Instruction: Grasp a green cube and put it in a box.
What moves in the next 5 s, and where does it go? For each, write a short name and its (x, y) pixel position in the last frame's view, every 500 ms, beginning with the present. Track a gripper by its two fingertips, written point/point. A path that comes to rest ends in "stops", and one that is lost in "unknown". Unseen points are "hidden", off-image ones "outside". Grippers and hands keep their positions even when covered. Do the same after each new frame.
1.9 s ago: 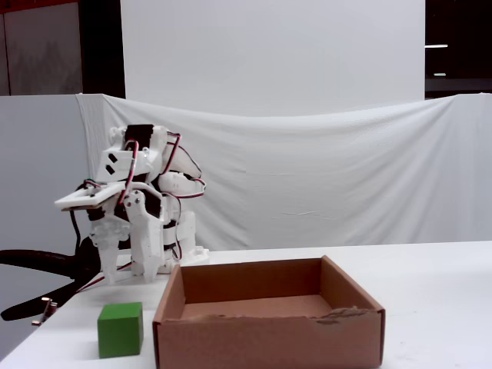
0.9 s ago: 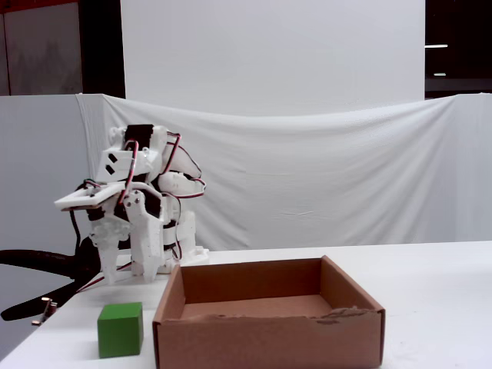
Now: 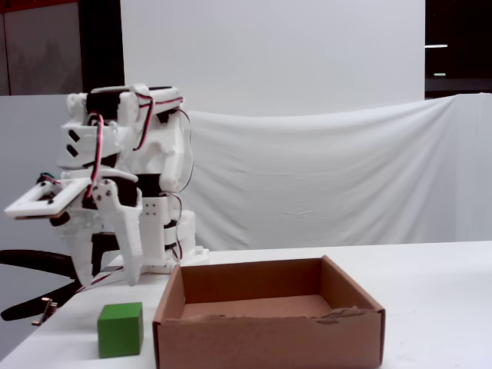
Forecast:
green cube: (121, 330) (120, 331) (120, 332) (119, 332) (117, 332) (114, 332) (119, 310) (145, 277) (189, 262) (215, 283) (230, 296)
white robot gripper: (87, 288)/(132, 285) (87, 305)/(139, 301) (86, 322)/(146, 317) (87, 333)/(149, 329) (89, 335)/(145, 333) (92, 338)/(142, 338) (98, 317)/(146, 317) (123, 286)/(171, 284) (167, 269)/(211, 263) (196, 279)/(234, 272) (212, 286)/(247, 278)

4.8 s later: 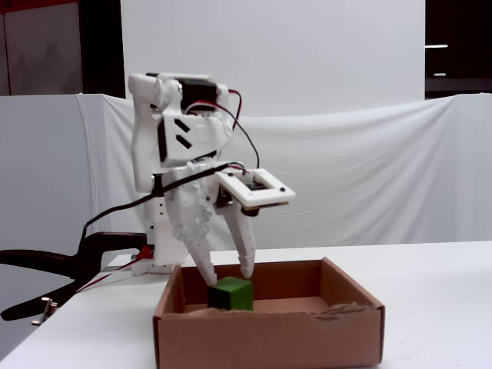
white robot gripper: (213, 285)/(248, 278) (210, 287)/(245, 280) (127, 264)/(167, 262) (118, 281)/(159, 279) (115, 284)/(155, 283) stops

